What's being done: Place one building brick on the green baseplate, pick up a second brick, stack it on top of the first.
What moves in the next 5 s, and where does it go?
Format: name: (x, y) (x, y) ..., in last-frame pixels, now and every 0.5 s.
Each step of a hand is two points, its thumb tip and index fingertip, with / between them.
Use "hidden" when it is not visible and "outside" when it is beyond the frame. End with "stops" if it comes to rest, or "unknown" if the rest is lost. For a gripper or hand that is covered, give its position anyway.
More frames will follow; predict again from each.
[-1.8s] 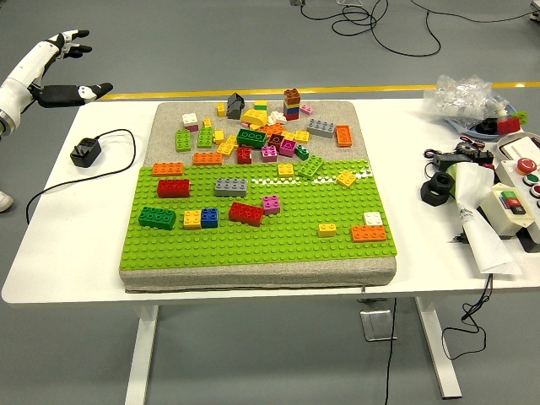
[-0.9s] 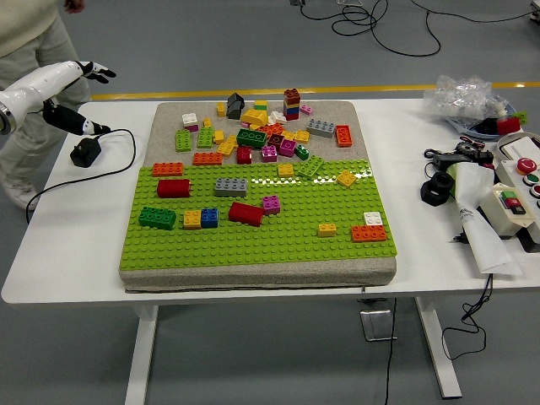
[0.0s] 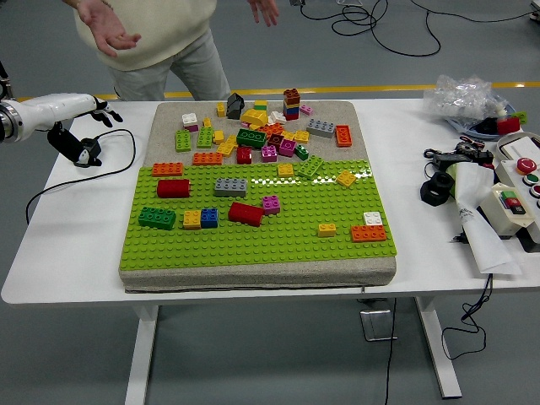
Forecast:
white five-fingered robot hand: (101, 163)/(121, 121) (100, 183)/(125, 143) (125, 201)/(151, 165) (147, 219)/(174, 185) (150, 227)/(175, 194) (152, 228)/(175, 194) (152, 227)/(175, 201) (154, 223)/(173, 203) (156, 217)/(169, 197) (151, 219)/(164, 200) (159, 230)/(173, 210)
human hand on the left: (87, 19)/(116, 57) (132, 41)/(127, 47) (137, 55)/(134, 63) (142, 68)/(140, 77) (161, 72)/(157, 79) (152, 85)/(147, 90) (140, 68)/(132, 68) outside (154, 62)/(153, 73) outside outside
human hand on the right: (257, 22)/(269, 25) (294, 47)/(298, 53) (284, 48)/(288, 54) (270, 46)/(275, 53) (261, 44)/(263, 49) (266, 36)/(272, 43) outside outside (281, 49)/(283, 56) (266, 58)/(271, 66) (274, 60)/(281, 69)

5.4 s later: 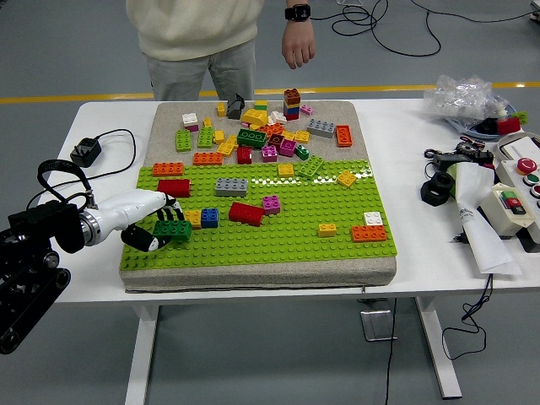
dark green rectangular brick: (172, 230) (178, 241) (179, 245) stops
white five-fingered robot hand: (169, 240)/(182, 219) (173, 251)/(186, 229) (175, 255)/(188, 234) (176, 258)/(190, 238) (176, 261)/(192, 234) (177, 263)/(198, 225) (181, 261)/(201, 221) (184, 258)/(203, 218) (185, 255)/(204, 214) (180, 255)/(200, 213) (173, 264)/(183, 226)
human hand on the left: outside outside outside (248, 2)/(244, 9) (232, 2)/(228, 9) (224, 2)/(220, 9) (248, 3)/(242, 13) (274, 5)/(265, 18) (273, 5)/(261, 17) (268, 5)/(256, 16) (268, 4)/(256, 15)
human hand on the right: (285, 59)/(294, 68) (243, 68)/(247, 76) (209, 64)/(211, 73) (200, 59)/(205, 69) (188, 61)/(193, 70) (183, 62)/(187, 71) (199, 63)/(204, 73) (211, 66)/(214, 76) (203, 68)/(207, 78) stops

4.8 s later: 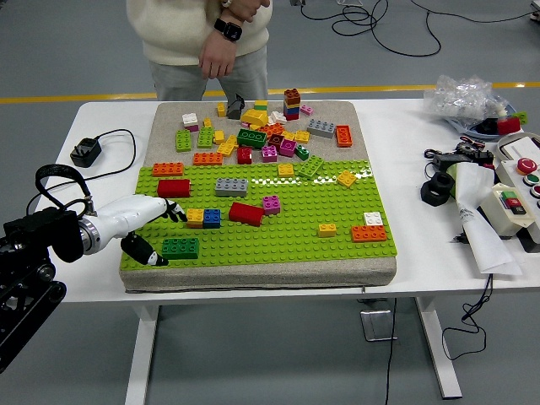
white five-fingered robot hand: (168, 262)/(186, 221) (181, 266)/(179, 234) (183, 274)/(180, 244) (186, 274)/(181, 246) (188, 274)/(182, 246) (190, 273)/(183, 246) (191, 271)/(184, 244) (194, 258)/(187, 229) (194, 219)/(188, 185) (183, 213)/(202, 182) (187, 222)/(208, 192)

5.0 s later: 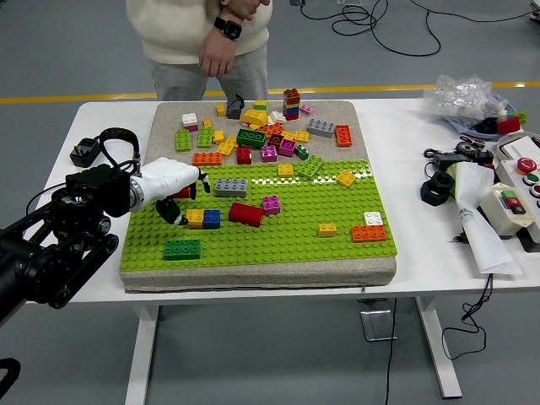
yellow square brick: (195, 219) (195, 219) (195, 219) (195, 219) (195, 218) (198, 214) (196, 206) (192, 200) (186, 203) (176, 215) (169, 226)
white five-fingered robot hand: (187, 222)/(208, 192) (186, 226)/(207, 197) (188, 227)/(207, 197) (189, 229)/(207, 198) (190, 228)/(207, 199) (193, 223)/(207, 201) (192, 215)/(203, 196) (188, 209)/(199, 190) (182, 213)/(193, 193) (172, 225)/(183, 205) (165, 236)/(176, 215)

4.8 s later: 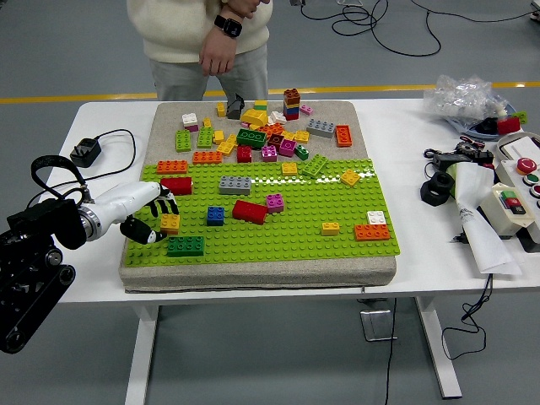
yellow square brick: (170, 224) (167, 229) (175, 232) (178, 239) stops
white five-fingered robot hand: (166, 234)/(177, 213) (164, 239)/(174, 218) (171, 244)/(182, 221) (175, 250)/(185, 228) (174, 249)/(184, 228) (174, 250)/(184, 228) (174, 251)/(184, 229) (174, 251)/(184, 228) (174, 251)/(184, 226) (176, 252)/(185, 225) (174, 245)/(182, 211)

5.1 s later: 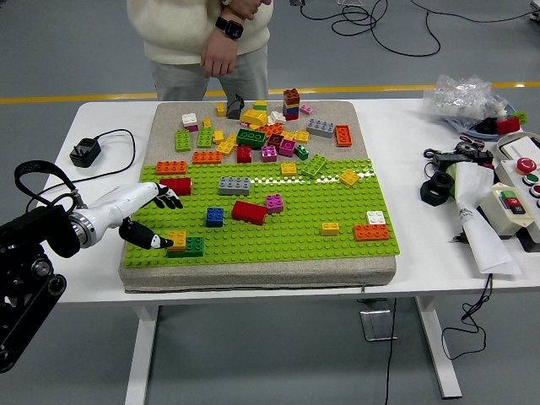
white five-fingered robot hand: (173, 243)/(181, 208) (180, 255)/(176, 221) (182, 262)/(176, 232) (184, 266)/(177, 238) (185, 266)/(177, 239) (183, 266)/(176, 241) (184, 258)/(177, 231) (190, 238)/(185, 207) (203, 216)/(211, 167) (204, 204)/(221, 155) (205, 196)/(221, 159)

